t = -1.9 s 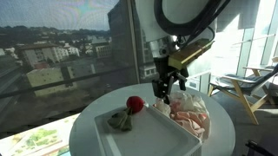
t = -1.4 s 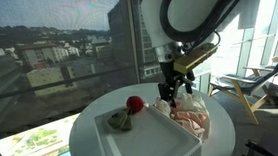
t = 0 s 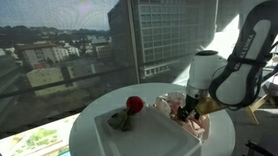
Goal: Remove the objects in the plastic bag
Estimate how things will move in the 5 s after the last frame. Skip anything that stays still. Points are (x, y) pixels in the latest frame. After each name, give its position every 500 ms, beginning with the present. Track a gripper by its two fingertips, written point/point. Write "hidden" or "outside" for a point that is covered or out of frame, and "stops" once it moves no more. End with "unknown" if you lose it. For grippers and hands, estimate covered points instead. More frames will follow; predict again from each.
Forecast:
pink cloth: (189, 123) (190, 123) (191, 123) (190, 116) (177, 100) (155, 84) (134, 87) (130, 106) (127, 110) stops
gripper: (196, 119)/(182, 123) (191, 128)/(186, 130) (189, 128)/(187, 129) (187, 111)/(186, 112) (178, 83)/(176, 84) (153, 62)/(151, 63) (131, 65)/(129, 65) (129, 89)/(127, 90) (130, 88)/(115, 93) (147, 68)/(127, 72) (182, 67)/(161, 72)

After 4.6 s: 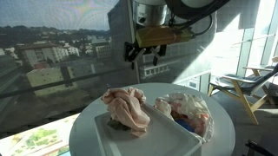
blue sponge: (184, 127) (184, 127) (184, 127) (184, 127) (184, 127) (184, 127) hidden (179, 121) (179, 114) (179, 100) (172, 93)
gripper: (153, 64)/(133, 68) (188, 72)/(167, 77) (212, 99)/(191, 104) (208, 108)/(189, 109) (199, 121)/(182, 121) (188, 122)/(173, 124) (184, 130)/(173, 132) (179, 127)/(175, 128) (180, 116)/(178, 117) (182, 103)/(180, 104) (175, 95)/(173, 97)

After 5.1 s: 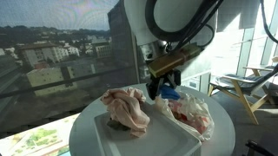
blue sponge: (169, 93) (159, 112) (159, 127) (159, 129) (159, 129) (159, 129) (159, 129) (159, 129) (159, 129) (156, 130) (156, 131)
gripper: (170, 96)/(168, 98) (160, 111)/(156, 115) (160, 105)/(147, 116) (170, 89)/(152, 101) (195, 89)/(175, 99) (209, 104)/(189, 111) (200, 110)/(183, 114) (189, 113)/(172, 116) (182, 118)/(166, 119) (179, 120)/(163, 121) (186, 114)/(171, 116)

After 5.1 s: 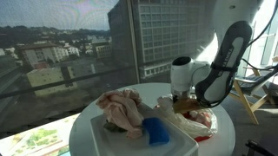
white and red plastic bag: (187, 118) (187, 117) (185, 116) (184, 116) (185, 115) (186, 114) (184, 112) (183, 111) stops
gripper: (187, 114)/(172, 116) (186, 110)/(172, 114) (183, 113)/(169, 118) (183, 114)/(169, 118) (187, 112)/(172, 116) (188, 106)/(174, 109) (185, 104)/(172, 108) (185, 105)/(172, 109) (181, 106)/(174, 108) (176, 108)/(175, 109) (175, 111)/(173, 112)

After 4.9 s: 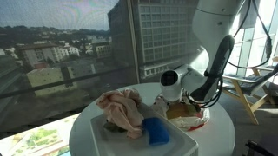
gripper: (176, 110)/(174, 111) (175, 114)/(173, 114) (177, 108)/(175, 109) (180, 106)/(173, 111) (182, 107)/(169, 113) (181, 107)/(167, 110) (178, 106)/(163, 109) (179, 108)/(164, 110) (182, 108)/(168, 107) (178, 106)/(164, 105) (179, 111)/(166, 108)

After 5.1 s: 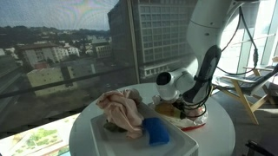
pink cloth: (121, 111) (121, 112) (112, 117) (111, 118) (111, 118) (111, 118) (111, 118) (111, 118) (111, 118) (107, 124) (107, 124)
blue sponge: (156, 131) (155, 131) (149, 140) (148, 141) (148, 141) (148, 141) (148, 141) (148, 141) (148, 141) (151, 143) (153, 144)
yellow tub with pink lid: hidden hidden hidden hidden hidden hidden (159, 94) (143, 93) (130, 114) (127, 137) (129, 131)
white and red plastic bag: (179, 112) (178, 113) (175, 120) (176, 121) (177, 121) (178, 120) stops
white plastic tray: (142, 138) (141, 139) (132, 145) (131, 145) (130, 146) (130, 146) (130, 146) (130, 146) (130, 146) (131, 150) (131, 150)
red plush radish with green leaves: (122, 115) (122, 116) (114, 122) (113, 122) (113, 122) (113, 122) (113, 122) (113, 122) (113, 122) (109, 129) (109, 129)
gripper: (179, 111)/(166, 108) (175, 111)/(168, 110) (172, 116)/(165, 118) (175, 114)/(166, 119) (174, 115)/(169, 118) (176, 106)/(171, 111) (165, 93)/(160, 98) (142, 88)/(135, 94) (130, 111)/(124, 119) (131, 135)/(125, 152) (136, 118)/(131, 137)

